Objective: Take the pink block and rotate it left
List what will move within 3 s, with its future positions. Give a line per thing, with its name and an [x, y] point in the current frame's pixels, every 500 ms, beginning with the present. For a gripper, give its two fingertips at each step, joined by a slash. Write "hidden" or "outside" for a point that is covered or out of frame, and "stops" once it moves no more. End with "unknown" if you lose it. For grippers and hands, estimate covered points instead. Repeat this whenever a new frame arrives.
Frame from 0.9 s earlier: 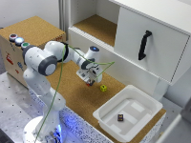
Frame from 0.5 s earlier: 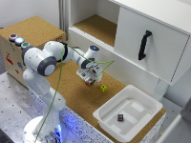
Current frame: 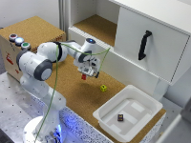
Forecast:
gripper: [88, 73]/[84, 72] [86, 71]/[82, 71] [84, 71]/[81, 72] [84, 71]/[82, 73] [86, 72]/[84, 73] [89, 69]/[83, 72] [92, 69]/[82, 70]

